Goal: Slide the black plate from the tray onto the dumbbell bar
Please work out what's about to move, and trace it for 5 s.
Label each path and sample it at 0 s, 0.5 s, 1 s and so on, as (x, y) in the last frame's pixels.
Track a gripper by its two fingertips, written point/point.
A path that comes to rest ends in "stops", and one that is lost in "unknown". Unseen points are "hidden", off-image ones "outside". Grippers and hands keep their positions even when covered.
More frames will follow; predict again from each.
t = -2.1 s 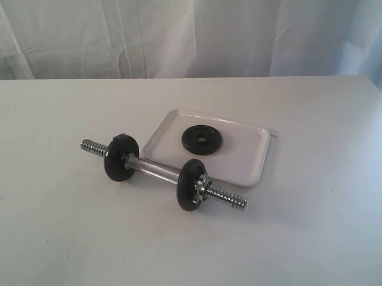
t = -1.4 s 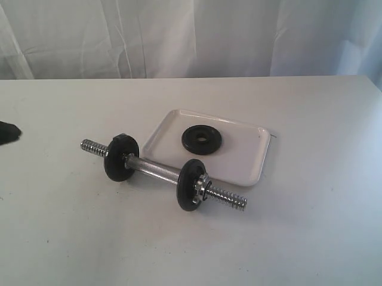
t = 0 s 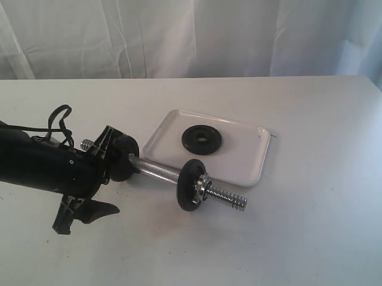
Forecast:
chrome dumbbell bar with plates: (159, 173) (159, 173) (159, 173) (160, 171) (163, 167) (148, 177) (129, 191) (104, 210) (93, 203) (81, 195) (69, 187)
robot's left gripper: (117, 211)/(135, 169) (139, 186)/(156, 148) (144, 186)/(159, 149) (154, 177)/(169, 142) (167, 180)/(178, 153) (164, 171)/(173, 156) (149, 187)/(162, 175) (113, 208)/(131, 205) (82, 206)/(98, 211) (83, 191)/(99, 197) (78, 176)/(94, 183)

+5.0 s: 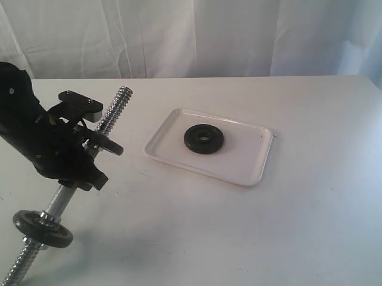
chrome dumbbell bar with plates: (69, 187) (55, 208) (54, 207) (54, 207) (54, 207) (55, 205) (56, 202) stops
robot's left gripper: (78, 176)/(94, 183) (61, 199)/(78, 206) (61, 196)/(78, 203) (61, 196)/(78, 203) (62, 195)/(78, 203) (63, 192)/(80, 200) (65, 189)/(82, 196) stops
robot's right gripper: outside outside outside outside outside (222, 73)/(258, 71) (183, 119)/(217, 103) (181, 128)/(212, 110) (184, 138)/(213, 119) (183, 140)/(212, 121) (188, 143)/(217, 123)

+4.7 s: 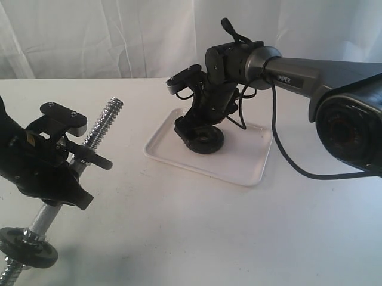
robot's right gripper: (187, 141)/(216, 122) (188, 143)/(217, 124) (188, 147)/(217, 128) (193, 149)/(221, 129) (194, 151)/(222, 130) (197, 156)/(227, 133) (197, 159)/(228, 135) (194, 163)/(225, 140) (188, 165)/(220, 145) (188, 165)/(221, 146) (191, 168)/(223, 149)

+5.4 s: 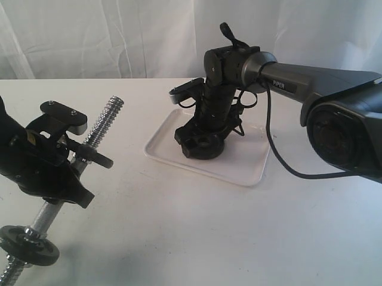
black weight plate: (204, 144) (213, 153) (193, 130) (172, 108) (152, 85) (146, 93) (140, 101) (141, 103) (150, 100) (150, 102) (144, 106)
robot's left gripper: (66, 187)/(83, 194) (67, 188)/(84, 195) (68, 188)/(84, 195) (67, 189)/(83, 198) (68, 190)/(83, 199) (68, 190)/(83, 199) (76, 194)/(90, 205) (77, 194)/(90, 206) (78, 193)/(91, 205) (76, 189)/(89, 201) (76, 189)/(89, 201)
robot's right gripper: (192, 167)/(224, 150) (197, 165)/(230, 150) (190, 125)/(225, 128) (161, 74)/(194, 91) (128, 74)/(166, 92) (124, 94)/(162, 111) (116, 90)/(153, 111) (116, 91)/(153, 111) (129, 89)/(167, 105) (127, 90)/(165, 107) (120, 92)/(161, 111)

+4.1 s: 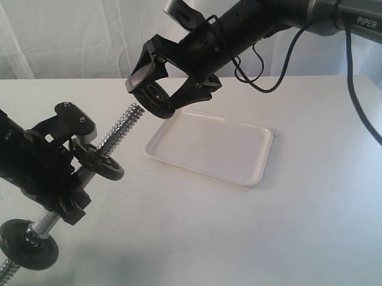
black weight plate: (153, 98) (148, 103) (143, 107) (138, 111) (135, 116) (132, 120) (132, 120) (130, 118) (127, 116) (126, 118) (127, 124)
robot's right gripper: (129, 89)/(167, 105) (124, 96)/(164, 113) (118, 94)/(158, 112) (114, 99)/(152, 119) (106, 111)/(145, 128) (104, 111)/(142, 127) (104, 111)/(142, 127) (105, 112)/(142, 125) (98, 107)/(136, 125) (97, 108)/(134, 124) (92, 100)/(132, 119)

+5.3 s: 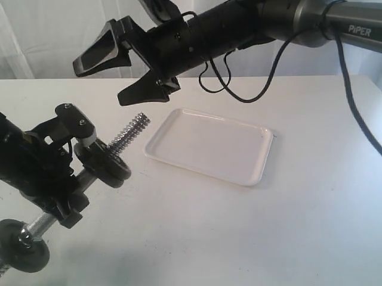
black weight plate: (107, 159) (108, 154) (109, 150) (118, 136) (130, 119) (140, 104) stops
chrome dumbbell bar with plates: (63, 203) (66, 199) (68, 195) (80, 176) (94, 150) (107, 128) (109, 127) stops
robot's left gripper: (77, 189)/(89, 202) (78, 187)/(91, 200) (80, 179)/(94, 190) (97, 162)/(110, 171) (104, 125)/(117, 132) (118, 120)/(130, 125) (119, 117)/(132, 122) (119, 118)/(132, 123) stops
robot's right gripper: (77, 71)/(118, 100) (122, 34)/(160, 63) (184, 55)/(184, 56) (195, 7)/(195, 7) outside outside outside outside stops

